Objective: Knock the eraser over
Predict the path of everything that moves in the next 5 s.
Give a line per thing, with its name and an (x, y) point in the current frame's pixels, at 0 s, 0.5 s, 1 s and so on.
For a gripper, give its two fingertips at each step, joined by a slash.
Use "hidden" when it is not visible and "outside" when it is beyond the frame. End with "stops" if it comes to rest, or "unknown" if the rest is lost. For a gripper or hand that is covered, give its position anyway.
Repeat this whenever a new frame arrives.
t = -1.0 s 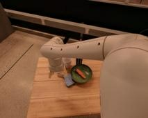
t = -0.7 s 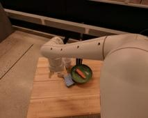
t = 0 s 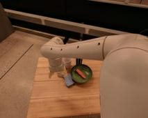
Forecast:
robot's right gripper: (52, 78)/(66, 76) (52, 78)/(66, 76) (52, 78)/(66, 76) (57, 70)/(71, 67) (62, 64)/(75, 61) (68, 66)/(80, 62) (79, 69)/(90, 64) (75, 66)/(86, 61) (76, 63)/(87, 58) (77, 62)/(88, 58) (78, 62)/(89, 57)

